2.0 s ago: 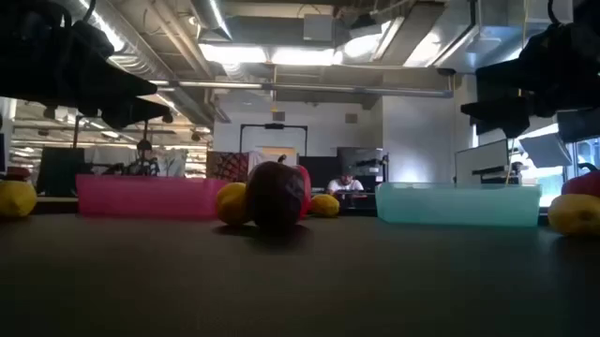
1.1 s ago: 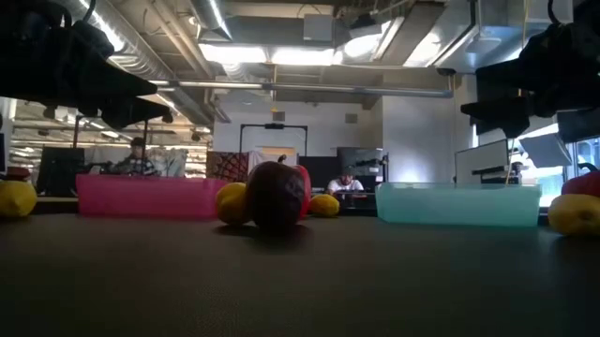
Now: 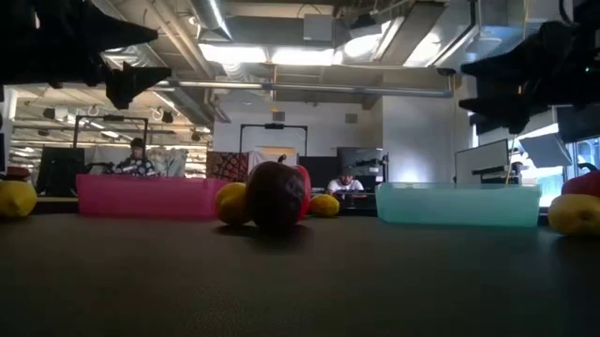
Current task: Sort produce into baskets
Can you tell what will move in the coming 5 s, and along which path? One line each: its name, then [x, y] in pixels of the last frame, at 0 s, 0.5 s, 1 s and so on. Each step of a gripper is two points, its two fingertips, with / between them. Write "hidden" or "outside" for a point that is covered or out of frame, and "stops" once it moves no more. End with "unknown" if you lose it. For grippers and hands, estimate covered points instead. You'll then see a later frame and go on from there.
red bell pepper: [285, 194] [285, 194] [285, 194] [285, 194] [285, 194] [285, 194] [284, 194] [277, 194] [263, 194] stops
left gripper: [158, 35]/[172, 72] [164, 38]/[169, 74] [168, 42]/[167, 77] [172, 47]/[171, 83] [175, 52]/[175, 89] [177, 55]/[177, 94] stops
right gripper: [460, 68]/[458, 103] [456, 71]/[458, 106] [444, 74]/[449, 107] [402, 75]/[408, 98] [361, 76]/[367, 90] [319, 106]/[329, 113] [292, 149]/[304, 153] [277, 183]/[291, 185] [266, 189]/[285, 192] [260, 185]/[279, 190] [254, 181]/[274, 188]

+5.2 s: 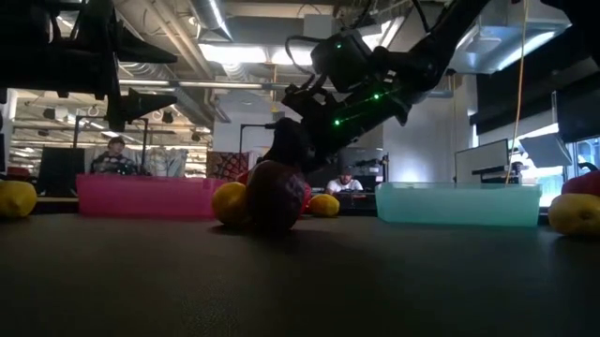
red bell pepper: [263, 194] [301, 176] [339, 158] [375, 148] [402, 170] [411, 181] [417, 190] [423, 199] stops
yellow lemon: [576, 214] [576, 214] [576, 214] [575, 214] [574, 214] [562, 214] [547, 214] [533, 214] stops
right gripper: [251, 180]/[272, 187] [291, 164]/[307, 169] [330, 149]/[343, 151] [367, 141]/[377, 141] [390, 162]/[403, 161] [395, 167]/[411, 165] [396, 169]/[414, 166] [397, 170]/[418, 166] [389, 151]/[409, 152] [369, 120]/[388, 127] [345, 107]/[365, 117]

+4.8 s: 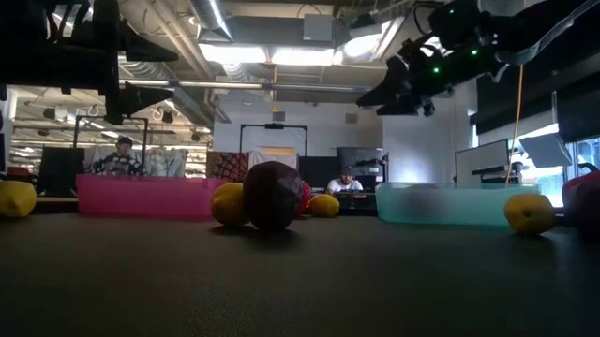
red bell pepper: [294, 198] [294, 198] [294, 198] [294, 198] [294, 198] [294, 198] hidden hidden hidden [367, 139] [385, 162]
right gripper: [355, 103]/[376, 112] [326, 114]/[346, 124] [298, 128]/[320, 137] [285, 150]/[310, 156] [283, 170]/[306, 176] [278, 183]/[300, 188] [274, 185]/[293, 192] [290, 174]/[306, 180] [328, 145]/[343, 150] [360, 127]/[376, 130] [374, 151]/[391, 154]

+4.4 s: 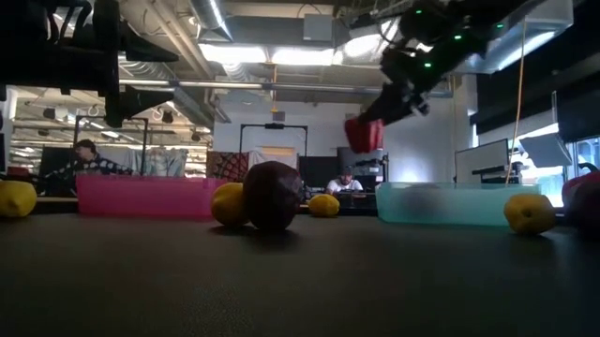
red bell pepper: [364, 135] [381, 158] [399, 181] [413, 199] stops
left gripper: [178, 58]/[174, 95] [178, 59]/[174, 96] [179, 60]/[174, 97] [179, 61]/[174, 98] [179, 61]/[174, 98] [178, 58]/[174, 96] [177, 55]/[173, 94] [193, 62]/[188, 96] [220, 76]/[213, 102] [227, 128]/[226, 133] [229, 182]/[234, 172]
right gripper: [357, 122]/[373, 125] [371, 146]/[388, 149] [385, 171]/[403, 173] [396, 190]/[416, 192] [399, 191]/[422, 192] [397, 172]/[418, 174] [394, 148]/[412, 151] [385, 123]/[400, 130] [372, 97]/[386, 109] [367, 87]/[381, 100] [367, 87]/[381, 100]

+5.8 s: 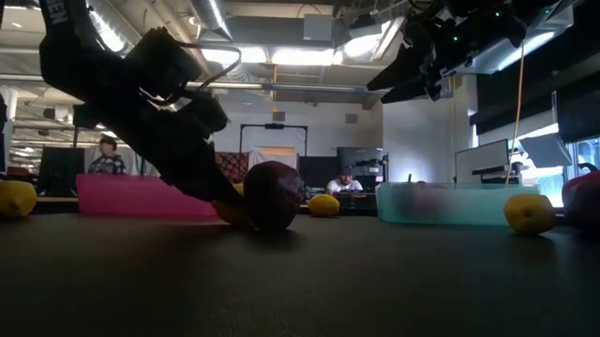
yellow lemon: [234, 204] [238, 194] [229, 148] [197, 130] [166, 167] [155, 189] [155, 194] [155, 195] stops
left gripper: [251, 221]/[246, 206] [253, 206]/[246, 193] [233, 144]/[228, 140] [196, 127]/[197, 125] [154, 163]/[174, 167] [147, 185]/[165, 185] [148, 187]/[164, 187] [147, 187]/[163, 187] [148, 187]/[165, 187] [145, 187]/[168, 187] [148, 173]/[173, 177]
right gripper: [367, 87]/[381, 100] [367, 86]/[380, 100] [367, 89]/[380, 105] [364, 105]/[378, 117] [360, 127]/[375, 137] stops

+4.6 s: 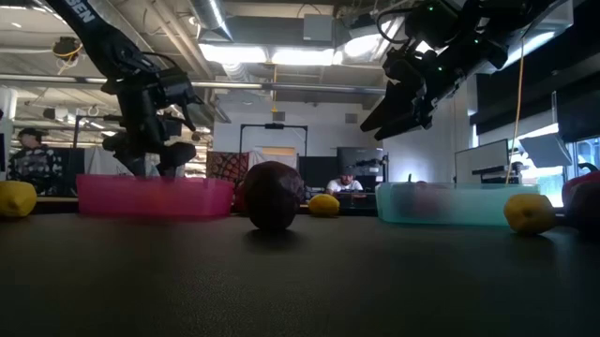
yellow lemon: [15, 198] [15, 198] [15, 198] [15, 198] [15, 198] [15, 198] [16, 198] [18, 197] [65, 176] [121, 143] [168, 128]
left gripper: [144, 187]/[170, 187] [150, 168]/[174, 173] [106, 149]/[126, 156] [69, 150]/[82, 157] [45, 192]/[62, 189] [11, 200]/[33, 192] [7, 211]/[21, 194] [2, 221]/[9, 197] [51, 192]/[66, 177] [119, 155]/[119, 145] [175, 138]/[160, 130]

